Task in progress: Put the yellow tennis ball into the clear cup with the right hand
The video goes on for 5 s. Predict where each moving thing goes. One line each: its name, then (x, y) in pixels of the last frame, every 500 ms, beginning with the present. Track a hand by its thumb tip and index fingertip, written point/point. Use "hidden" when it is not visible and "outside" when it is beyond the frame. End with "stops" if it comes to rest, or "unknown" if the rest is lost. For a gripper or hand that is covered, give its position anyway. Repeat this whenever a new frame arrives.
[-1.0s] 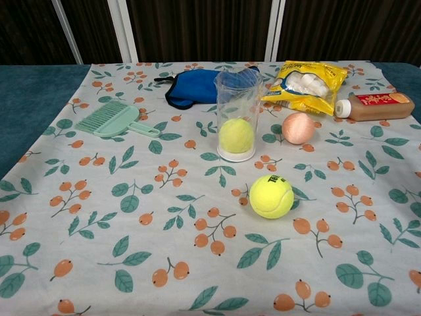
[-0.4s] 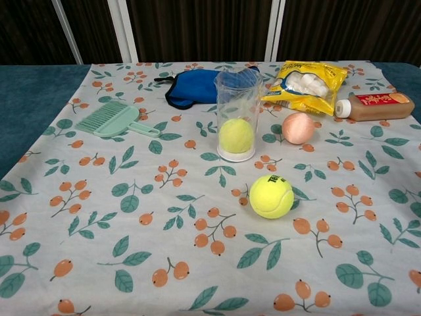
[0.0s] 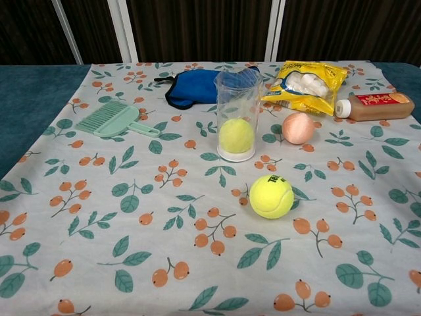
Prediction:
yellow tennis ball with black lettering: (271, 197) (271, 197) (271, 197) (271, 197) (272, 198) (275, 197) (277, 185) (316, 83) (276, 44) (234, 50) (237, 101)
right robot hand: outside outside (357, 191)/(299, 121) (300, 211)/(248, 149) (282, 222)/(236, 166) (276, 222)/(237, 175) (273, 208)/(250, 180) (308, 107)/(285, 80) (267, 66)/(248, 43) (224, 65)/(209, 44) (227, 70)/(213, 53)

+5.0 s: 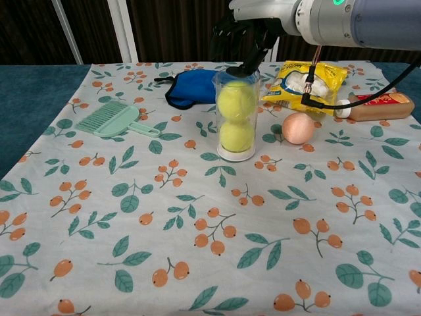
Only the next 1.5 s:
right robot hand: (226, 70)/(212, 55) (242, 58)/(218, 28) (363, 24)/(341, 5) outside

